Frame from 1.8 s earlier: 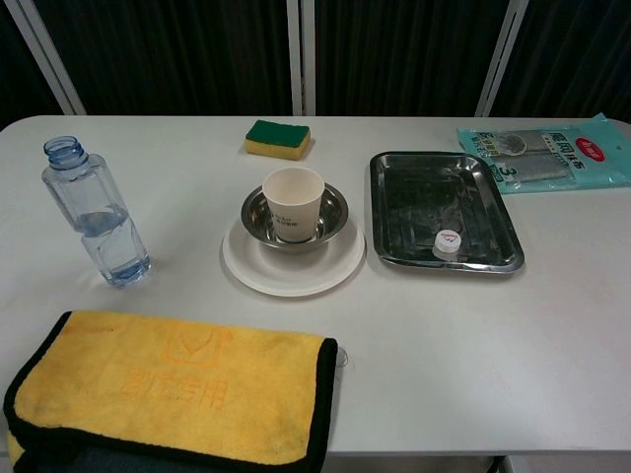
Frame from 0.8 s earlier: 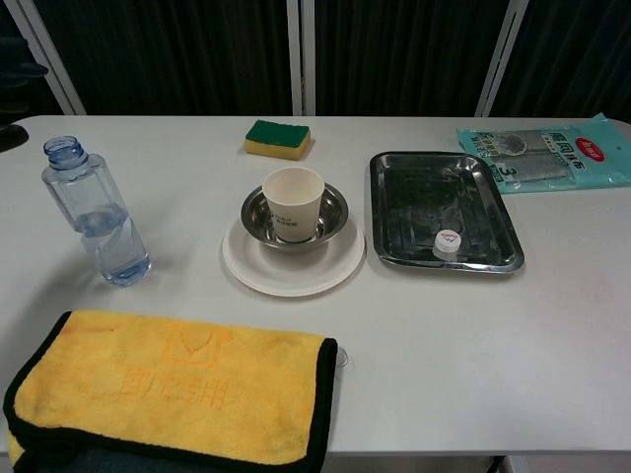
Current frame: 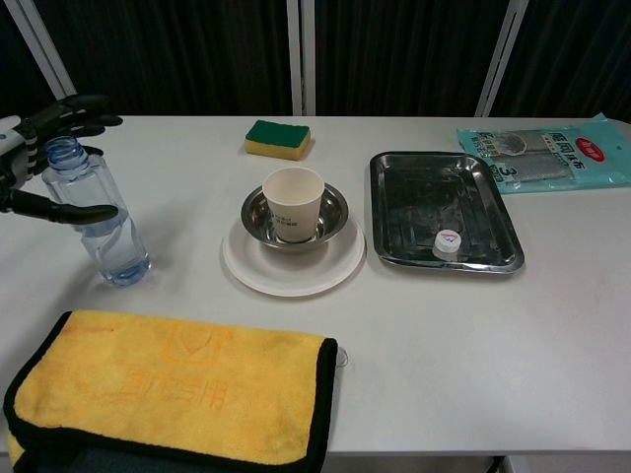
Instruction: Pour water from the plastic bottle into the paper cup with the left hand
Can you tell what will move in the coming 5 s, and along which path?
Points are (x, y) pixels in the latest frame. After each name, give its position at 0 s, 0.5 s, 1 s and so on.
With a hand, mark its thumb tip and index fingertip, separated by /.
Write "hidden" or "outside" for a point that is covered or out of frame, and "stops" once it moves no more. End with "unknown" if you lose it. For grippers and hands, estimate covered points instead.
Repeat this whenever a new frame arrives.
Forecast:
clear plastic water bottle: (97, 214) (101, 213) (104, 212) (103, 212) (98, 211) (93, 191) (107, 143) (150, 131) (179, 136) (194, 139) (205, 140)
left robot hand: (115, 211)/(107, 101) (131, 222)/(127, 127) (140, 223)/(142, 155) (138, 207)/(142, 174) (132, 194)/(131, 183) (129, 177)/(125, 164) (142, 151)/(149, 132) (188, 149)/(189, 124) (214, 162)/(218, 131) (223, 169)/(235, 133) (229, 174)/(247, 133)

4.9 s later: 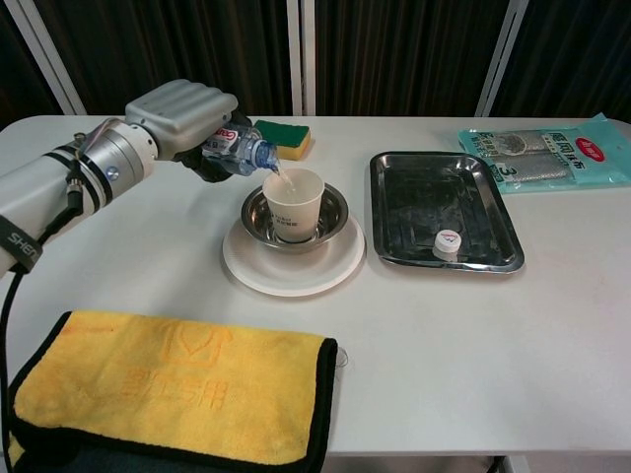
clear plastic water bottle: (204, 140) (209, 139) (206, 136) (214, 140) (214, 121) (154, 106) (79, 154) (66, 190) (70, 195) stops
left robot hand: (229, 174)/(246, 133) (232, 173)/(251, 133) (230, 169)/(248, 127) (243, 168)/(252, 130) (249, 138)/(256, 115) (192, 106)/(194, 93) (116, 143)/(115, 132) (103, 179)/(100, 165) (107, 184)/(111, 169) (106, 182)/(105, 143) (111, 191)/(91, 122)

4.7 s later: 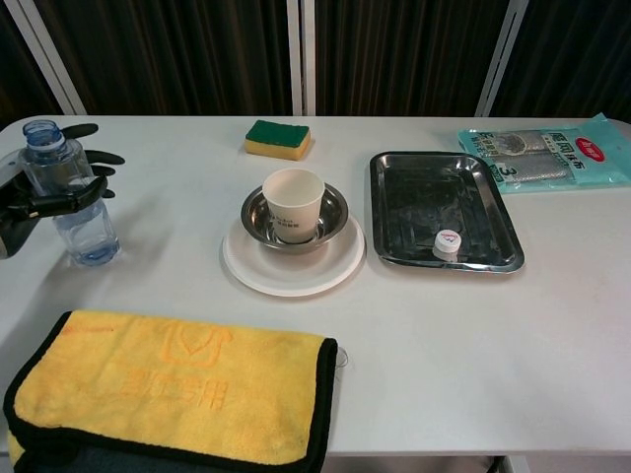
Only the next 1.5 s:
left robot hand: (104, 183)/(97, 128) (115, 196)/(87, 118) (91, 182)/(52, 93) outside

